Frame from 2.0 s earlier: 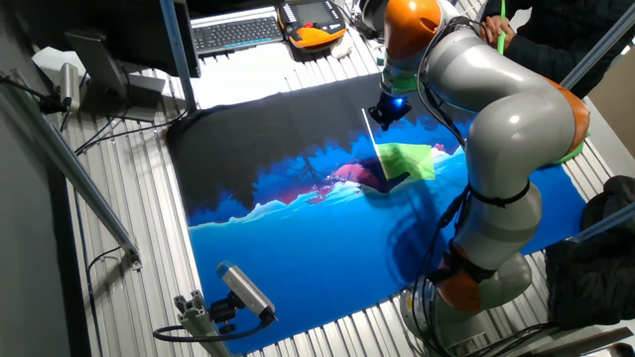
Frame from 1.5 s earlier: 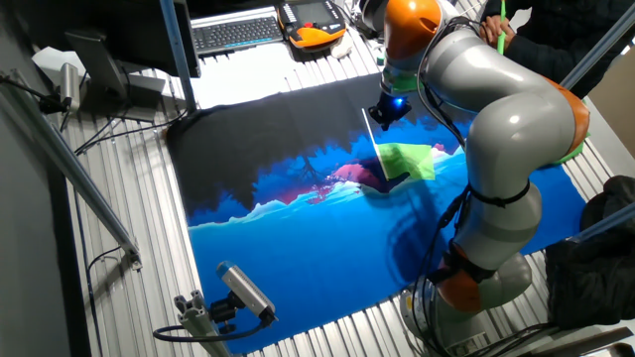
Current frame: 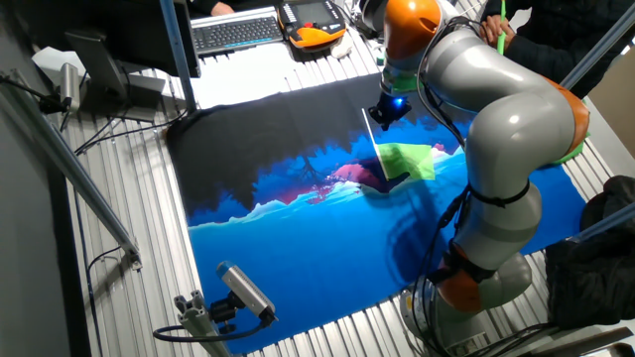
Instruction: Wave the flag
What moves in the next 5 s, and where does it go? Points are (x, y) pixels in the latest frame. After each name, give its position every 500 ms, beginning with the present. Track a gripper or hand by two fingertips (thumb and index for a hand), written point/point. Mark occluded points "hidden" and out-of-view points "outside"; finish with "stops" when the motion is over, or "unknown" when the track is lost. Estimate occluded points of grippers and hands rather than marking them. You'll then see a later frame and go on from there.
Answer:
green flag on white stick: (400, 157) (400, 157) (400, 157) (400, 157) (400, 157) (400, 157) (399, 158) (398, 159) (396, 161) (394, 162) (387, 165)
white stick with rolled green cloth: (500, 52) (500, 52) (500, 52) (500, 52) (499, 54) (498, 55) (485, 65) (463, 80) (441, 95) (439, 99) (434, 107)
human hand on the left: (499, 33)/(496, 44) (499, 33)/(496, 44) (498, 33)/(495, 44) (497, 33)/(495, 44) (497, 33)/(495, 45) (496, 34)/(494, 45) (493, 37)/(490, 48) (488, 43)/(484, 53) (484, 49)/(477, 58) (482, 51)/(474, 59) (480, 57)/(471, 63)
human hand on the right: (506, 22)/(500, 28) (506, 22)/(500, 28) (506, 22)/(500, 28) (506, 22)/(499, 28) (505, 21)/(498, 27) (505, 21)/(497, 27) (503, 27)/(496, 33) (501, 36)/(493, 44) (498, 46)/(491, 55) (497, 49)/(489, 59) (497, 51)/(490, 61)
gripper: (383, 128)/(383, 128) (383, 128)/(383, 128) (383, 128)/(383, 128) (383, 128)/(383, 128) (379, 126)/(383, 126) (372, 122)/(381, 121) (369, 126)/(375, 125) (372, 126)/(372, 126) (371, 125)/(372, 125) (359, 123)/(367, 122) (353, 130)/(361, 129)

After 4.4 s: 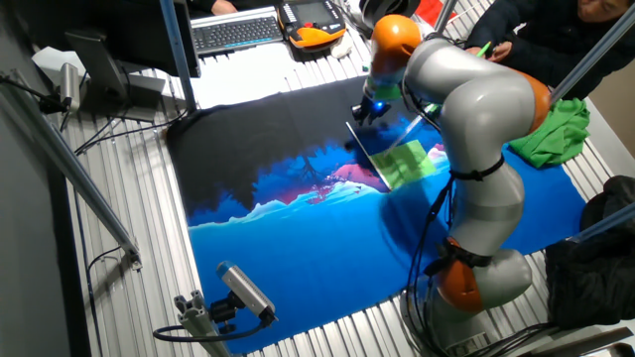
green flag on white stick: (396, 162) (388, 164) (387, 165) stops
white stick with rolled green cloth: (440, 97) (435, 105) (454, 85) (476, 65) (480, 65) stops
human hand on the left: (482, 50)/(474, 59) (481, 55)/(472, 63) (490, 43)/(482, 59) (500, 22)/(493, 39) stops
human hand on the right: (497, 49)/(489, 59) (497, 50)/(490, 61) (498, 49)/(489, 60) (509, 19)/(499, 25) stops
gripper: (361, 124)/(369, 123) (354, 129)/(362, 128) (350, 139)/(357, 138) (348, 146)/(356, 145) (348, 150)/(355, 148) stops

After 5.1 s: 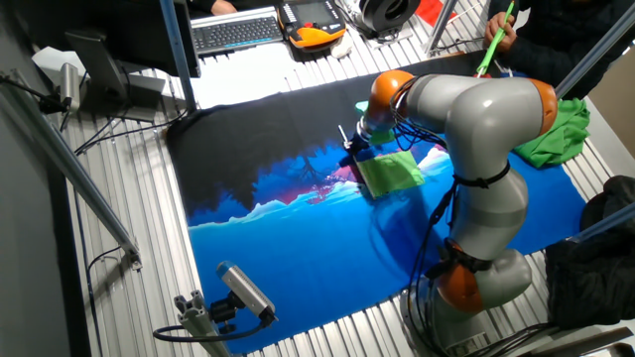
green flag on white stick: (384, 170) (383, 165) (388, 163) (390, 160) (403, 147) (418, 136) (417, 135) (405, 148) (395, 154) (387, 160) (375, 165)
gripper: (350, 153)/(351, 152) (351, 145)/(353, 145) (359, 136)/(360, 136) (373, 128)/(374, 128) (391, 113)/(392, 113) (401, 102)/(402, 101) (395, 106)/(396, 106) (389, 115)/(390, 115) (384, 118)/(385, 118) (383, 120)/(384, 120) (381, 122)/(382, 122)

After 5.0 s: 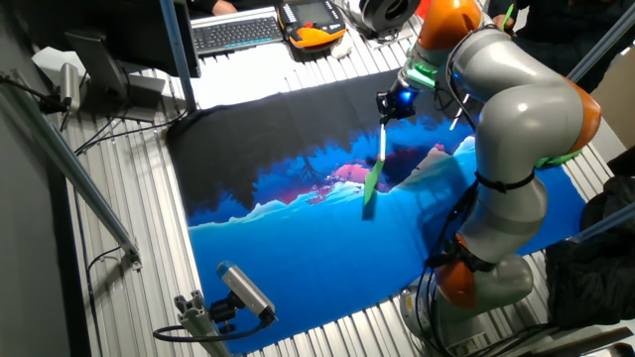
green flag on white stick: (375, 165) (371, 161) (374, 161) (378, 163) (382, 164) (390, 159) (400, 154) (407, 149) (413, 142) (404, 148) (380, 130)
white stick with rolled green cloth: (482, 65) (481, 61) (480, 62) (478, 62) (476, 62) (476, 62) (476, 62) (476, 61) (477, 57) (468, 73) (464, 83)
human hand on the left: (504, 22)/(497, 37) (505, 20)/(498, 34) (504, 20)/(498, 34) (503, 20)/(497, 34) (502, 21)/(496, 35) (502, 21)/(496, 35) (502, 21)/(496, 35) (503, 20)/(497, 34) (507, 19)/(499, 32) (505, 36)/(496, 47) (503, 43)/(494, 53)
human hand on the right: (511, 21)/(503, 27) (508, 29)/(501, 32) (508, 27)/(501, 31) (509, 24)/(500, 30) (509, 22)/(499, 30) (509, 22)/(499, 30) (509, 22)/(499, 30) (509, 26)/(499, 33) (508, 35)/(501, 40) (509, 46)/(502, 52) (508, 47)/(501, 55)
gripper: (381, 122)/(382, 122) (381, 122)/(382, 122) (381, 121)/(383, 122) (382, 121)/(384, 122) (383, 121)/(385, 122) (384, 120)/(386, 121) (389, 116)/(391, 116) (394, 111)/(395, 110) (396, 108)/(397, 107) (385, 117)/(387, 116) (379, 122)/(380, 121)

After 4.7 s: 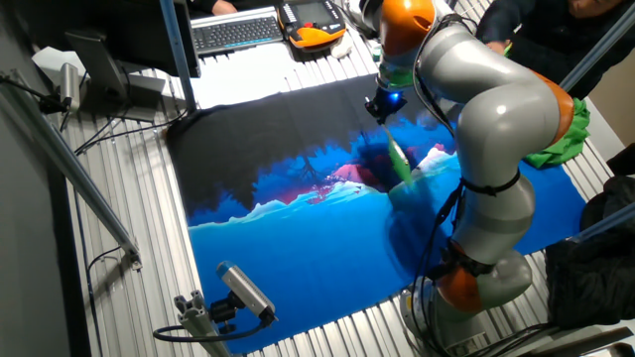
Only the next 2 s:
green flag on white stick: (396, 154) (370, 114) (351, 99) (342, 99) (342, 99)
white stick with rolled green cloth: (462, 84) (466, 83) (471, 71) (475, 59) (475, 59)
human hand on the left: (503, 48)/(494, 57) (503, 40)/(493, 51) (503, 30)/(493, 42) (503, 22)/(493, 36) (503, 22)/(493, 36)
human hand on the right: (509, 52)/(502, 59) (508, 44)/(500, 52) (504, 40)/(496, 47) (500, 38)/(492, 43) (500, 38)/(492, 43)
keyboard operator's hand: (236, 11)/(228, 15) (236, 11)/(228, 15) (236, 11)/(228, 15) (237, 10)/(230, 14) (250, 8)/(244, 17)

